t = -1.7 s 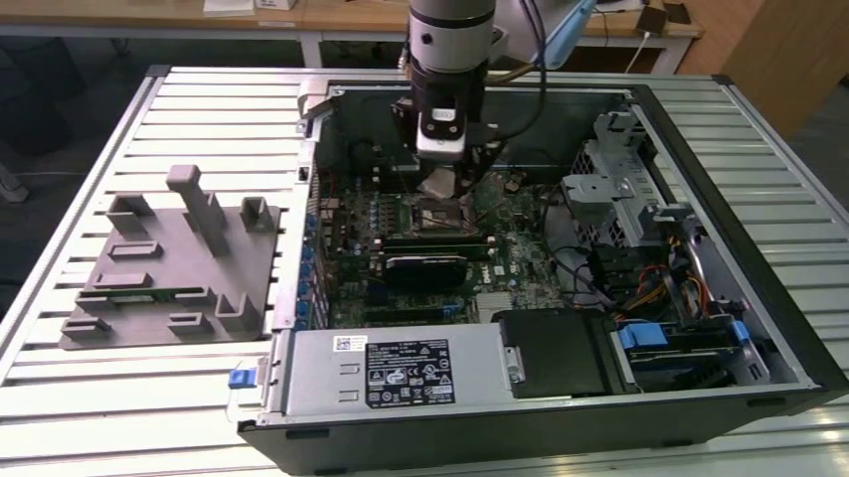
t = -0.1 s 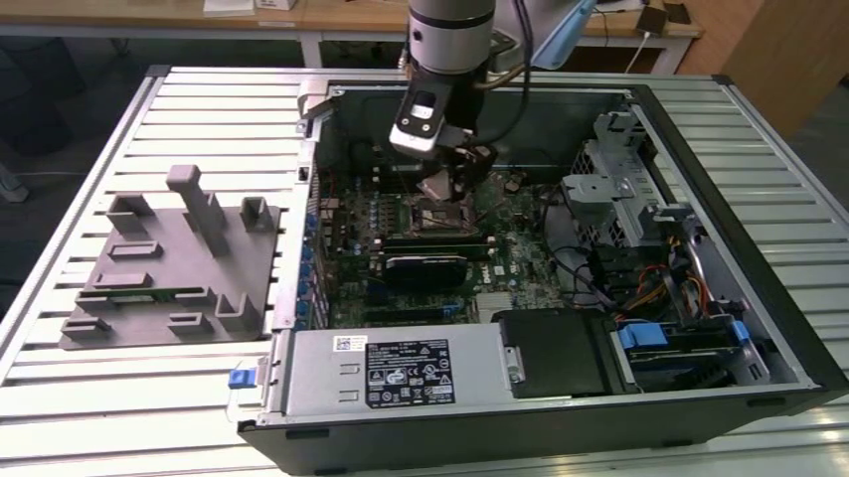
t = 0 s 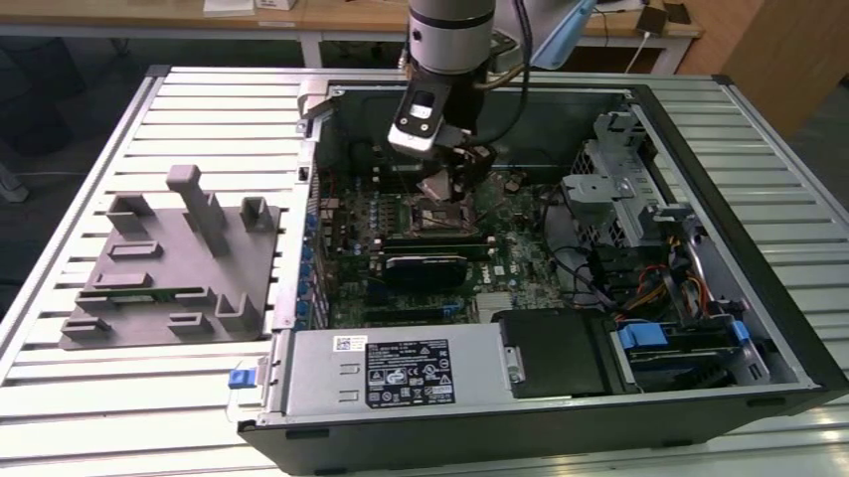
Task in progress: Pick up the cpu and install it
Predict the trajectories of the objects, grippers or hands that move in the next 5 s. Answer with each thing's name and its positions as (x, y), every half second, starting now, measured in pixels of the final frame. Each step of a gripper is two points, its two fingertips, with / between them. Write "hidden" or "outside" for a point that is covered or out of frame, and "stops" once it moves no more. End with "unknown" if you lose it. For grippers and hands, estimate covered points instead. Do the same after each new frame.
gripper: (453, 204)/(433, 184) (452, 206)/(434, 184) (450, 207)/(435, 185) (449, 208)/(436, 185) (447, 209)/(437, 186) (445, 210)/(439, 186) (443, 212)/(440, 188) (444, 212)/(441, 187) (444, 214)/(441, 190) stops

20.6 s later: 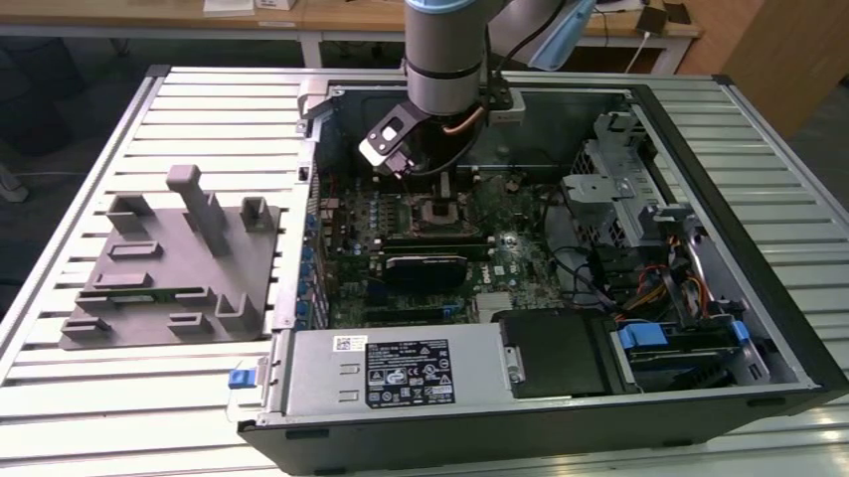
gripper: (439, 215)/(439, 214) (440, 210)/(440, 209) (441, 203)/(441, 202) (442, 195)/(442, 194) (443, 185)/(443, 185) (444, 178)/(444, 177) (444, 177)/(444, 177) (444, 177)/(444, 176) (444, 177)/(444, 176) (451, 177)/(451, 176) (460, 176)/(460, 176)

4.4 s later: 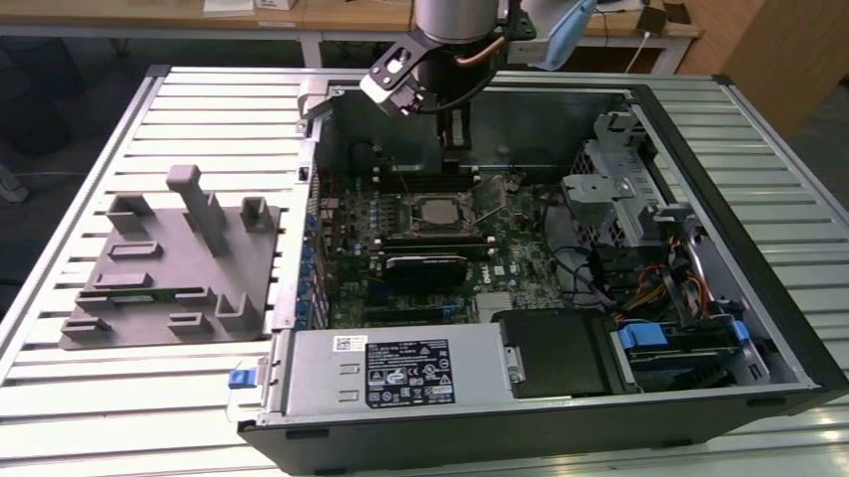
gripper: (449, 177)/(449, 176) (458, 176)/(458, 176) (468, 176)/(468, 176) (482, 176)/(482, 176) (495, 176)/(495, 176) (507, 176)/(507, 176) (519, 176)/(519, 176) (523, 180)/(523, 179) (523, 184)/(523, 184) (521, 189)/(521, 188) (518, 192)/(518, 192)

